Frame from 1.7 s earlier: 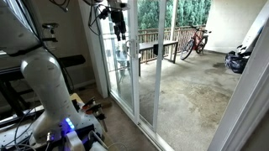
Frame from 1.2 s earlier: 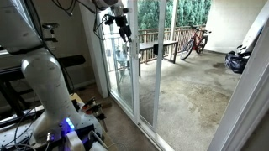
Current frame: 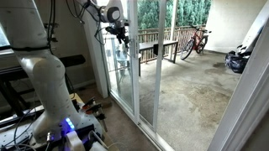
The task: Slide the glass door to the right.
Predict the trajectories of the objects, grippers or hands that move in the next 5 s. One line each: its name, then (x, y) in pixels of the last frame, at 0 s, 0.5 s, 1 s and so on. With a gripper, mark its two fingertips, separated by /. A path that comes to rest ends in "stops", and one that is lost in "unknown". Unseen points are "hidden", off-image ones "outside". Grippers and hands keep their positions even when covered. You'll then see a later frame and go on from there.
gripper: (127, 47)/(121, 44) (131, 44)/(125, 41) (134, 43)/(128, 40) (137, 43)/(131, 39) (137, 44)/(132, 40) (136, 45)/(132, 41) (137, 47)/(134, 41) (148, 54)/(145, 46) (143, 55)/(138, 48) (133, 45)/(127, 39) (134, 45)/(128, 39)

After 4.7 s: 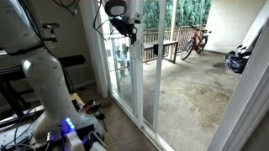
white-framed sliding glass door: (124, 53) (124, 53) (124, 53) (124, 53) (124, 53) (125, 54) (125, 54) (127, 54) (129, 55) (131, 56) (133, 56)
gripper: (132, 44)/(126, 37) (134, 45)/(128, 39) (137, 45)/(131, 39) (139, 47)/(133, 41) (141, 48)/(136, 41) (141, 48)/(136, 41) (142, 48)/(138, 42) (144, 49)/(140, 42) (145, 51)/(143, 43) (147, 52)/(146, 43) (151, 53)/(149, 44)

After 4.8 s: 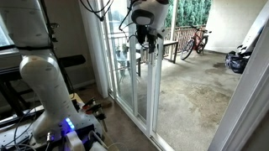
gripper: (150, 53)/(148, 44) (151, 53)/(149, 44) (150, 53)/(148, 44) (152, 53)/(149, 45) (155, 52)/(152, 43) (170, 68)/(169, 57) (161, 68)/(159, 58) (153, 62)/(150, 52) (148, 55)/(145, 45) (149, 51)/(146, 41) (152, 51)/(150, 41)

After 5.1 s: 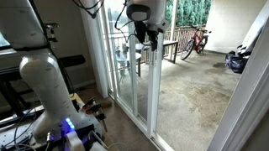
white-framed sliding glass door: (133, 56) (133, 56) (133, 56) (133, 56) (134, 56) (136, 57) (137, 57) (141, 58) (146, 60) (151, 61) (157, 62)
gripper: (153, 51)/(150, 41) (154, 52)/(151, 43) (152, 52)/(150, 43) (152, 54)/(149, 45) (152, 54)/(150, 45) (154, 55)/(152, 46) (158, 56)/(155, 47) (162, 59)/(160, 49) (169, 64)/(168, 53) (177, 67)/(177, 55) (186, 69)/(186, 56)

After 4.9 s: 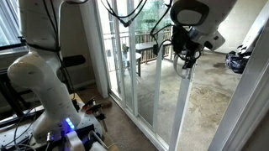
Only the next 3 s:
white-framed sliding glass door: (156, 62) (161, 63) (166, 64) (171, 65) stops
gripper: (184, 69)/(183, 56) (195, 70)/(195, 55) (211, 75)/(209, 58) (204, 91)/(197, 73) (182, 96)/(174, 81) (160, 90)/(154, 77) (148, 84)/(142, 72)

